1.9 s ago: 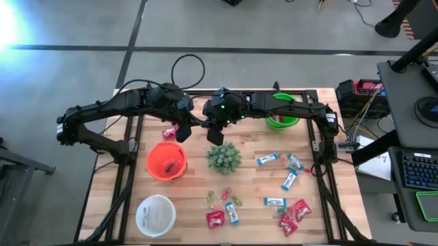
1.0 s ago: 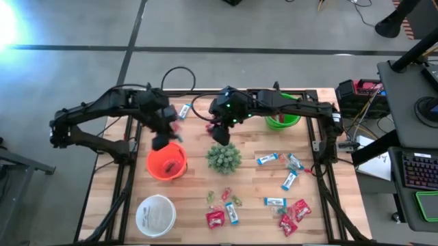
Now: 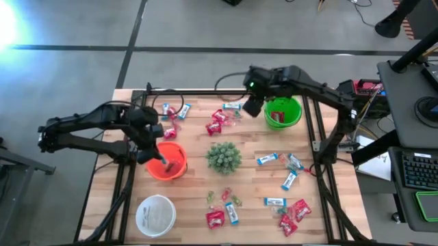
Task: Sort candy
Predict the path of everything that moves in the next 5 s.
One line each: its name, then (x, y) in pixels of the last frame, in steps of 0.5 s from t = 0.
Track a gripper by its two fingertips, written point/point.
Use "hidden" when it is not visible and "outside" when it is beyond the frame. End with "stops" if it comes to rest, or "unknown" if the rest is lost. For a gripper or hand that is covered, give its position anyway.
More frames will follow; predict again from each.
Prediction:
teal wrapped candy: (164, 161) (166, 164) (169, 166) stops
robot's left gripper: (161, 158)/(161, 158) (161, 156)/(161, 156) (159, 153)/(159, 157) (158, 152)/(158, 158) (159, 152)/(158, 158) (157, 152)/(156, 158) (155, 148)/(154, 154) (152, 143)/(151, 149) stops
robot's right gripper: (253, 98)/(258, 92) (266, 81)/(272, 76) (267, 81)/(273, 77) (265, 101)/(270, 96) (259, 125)/(263, 120) (265, 157)/(269, 151) (268, 176)/(271, 169) (266, 191)/(269, 183) (274, 207)/(275, 197) (279, 205)/(281, 197) (278, 206)/(280, 197)

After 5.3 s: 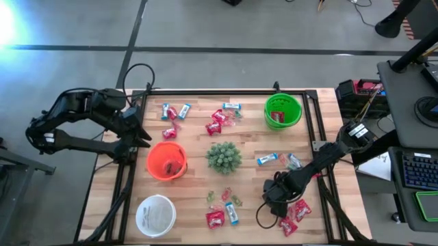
blue and white candy bar: hidden hidden hidden hidden (246, 184) (225, 163) (208, 154) (197, 148) (195, 146) (194, 143) (193, 142)
robot's left gripper: (151, 140)/(150, 146) (151, 140)/(150, 146) (151, 140)/(150, 146) (151, 140)/(150, 146) (159, 139)/(158, 145) (174, 140)/(172, 147) (185, 141)/(184, 149) (190, 147)/(187, 155) (195, 138)/(193, 147) (195, 139)/(194, 145) (195, 142)/(195, 143)
robot's right gripper: (279, 204)/(281, 196) (280, 201)/(281, 197) (281, 202)/(281, 202) (281, 200)/(281, 200) (254, 190)/(254, 190) (227, 163)/(227, 162) (208, 156)/(208, 156) (202, 148)/(202, 148) (200, 146)/(200, 146) stops

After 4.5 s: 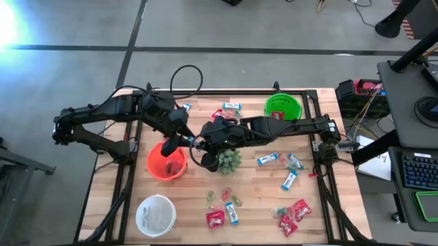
blue and white candy bar: (194, 143) (193, 142) (193, 142) (193, 141) (188, 148) (173, 170) (157, 191) (153, 200) (151, 208) (154, 214) (157, 218)
robot's left gripper: (195, 139)/(194, 145) (195, 142)/(195, 143) (195, 140)/(194, 146) (195, 142)/(195, 143) (194, 143)/(194, 143) (170, 175)/(170, 175) (149, 195)/(149, 195) (153, 201)/(153, 201) (149, 207)/(149, 209) (152, 205)/(148, 212) (155, 197)/(151, 204)
robot's right gripper: (198, 146)/(198, 146) (198, 146)/(198, 145) (198, 146)/(198, 146) (197, 145)/(197, 145) (196, 147)/(197, 142) (210, 142)/(213, 134) (221, 140)/(224, 134) (222, 141)/(225, 134) (222, 140)/(225, 134) (231, 144)/(234, 138) (243, 154)/(247, 148)

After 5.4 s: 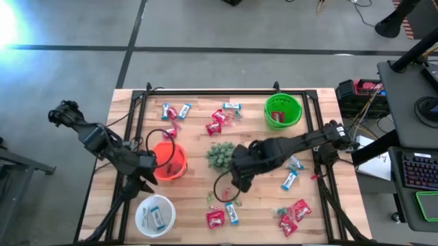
green wrapped candy: (237, 201) hidden hidden hidden hidden hidden hidden hidden hidden (211, 177) (198, 152)
robot's left gripper: (156, 185)/(154, 192) (153, 179)/(151, 186) (156, 175)/(154, 182) (157, 173)/(156, 180) (158, 172)/(157, 179) (159, 173)/(158, 180) (159, 174)/(158, 180) (159, 173)/(158, 180) (159, 174)/(158, 182) (172, 165)/(171, 173) (180, 145)/(182, 151)
robot's right gripper: (243, 172)/(247, 166) (239, 189)/(243, 184) (236, 196)/(239, 190) (238, 200)/(241, 194) (237, 202)/(240, 197) (236, 205)/(238, 199) (238, 204)/(239, 202) (238, 204)/(238, 203) (230, 199)/(231, 199) (212, 182)/(212, 182) (200, 153)/(200, 153)

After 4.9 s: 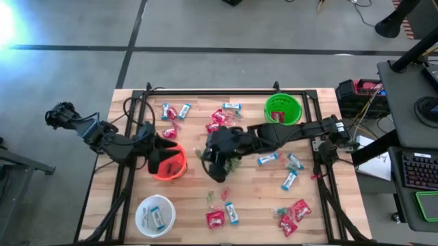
green wrapped candy: (198, 153) (195, 147) (194, 144) (195, 144) (195, 145) (187, 147) (177, 148) (166, 150) (159, 153) (166, 157) (173, 161)
robot's left gripper: (178, 145)/(180, 151) (187, 144)/(189, 151) (195, 140)/(197, 148) (197, 141)/(198, 145) (197, 142)/(197, 142) (187, 141)/(187, 141) (169, 140)/(169, 140) (161, 148)/(161, 148) (160, 147)/(160, 147) (163, 149)/(164, 151) (161, 149)/(163, 153)
robot's right gripper: (201, 158)/(202, 157) (197, 150)/(197, 150) (196, 150)/(196, 150) (195, 151)/(195, 150) (195, 146)/(195, 146) (194, 137)/(196, 131) (201, 117)/(203, 111) (210, 90)/(213, 85) (220, 71)/(223, 67) stops

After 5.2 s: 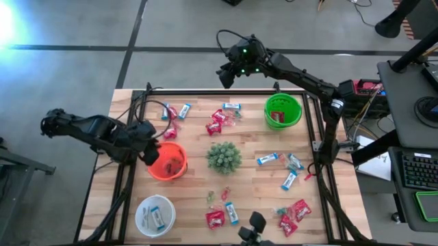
robot's left gripper: (159, 141)/(161, 145) (158, 111)/(161, 113) (170, 98)/(173, 100) (171, 87)/(174, 90) (175, 90)/(178, 93) (179, 104)/(183, 106) (179, 110)/(183, 111) stops
robot's right gripper: (217, 72)/(220, 68) (215, 75)/(218, 71) (217, 77)/(220, 72) (217, 76)/(220, 72) (219, 78)/(222, 73) (222, 83)/(225, 78) (223, 83)/(226, 79) (223, 84)/(226, 80) (224, 86)/(227, 81) (225, 87)/(228, 83) (224, 89)/(226, 85)

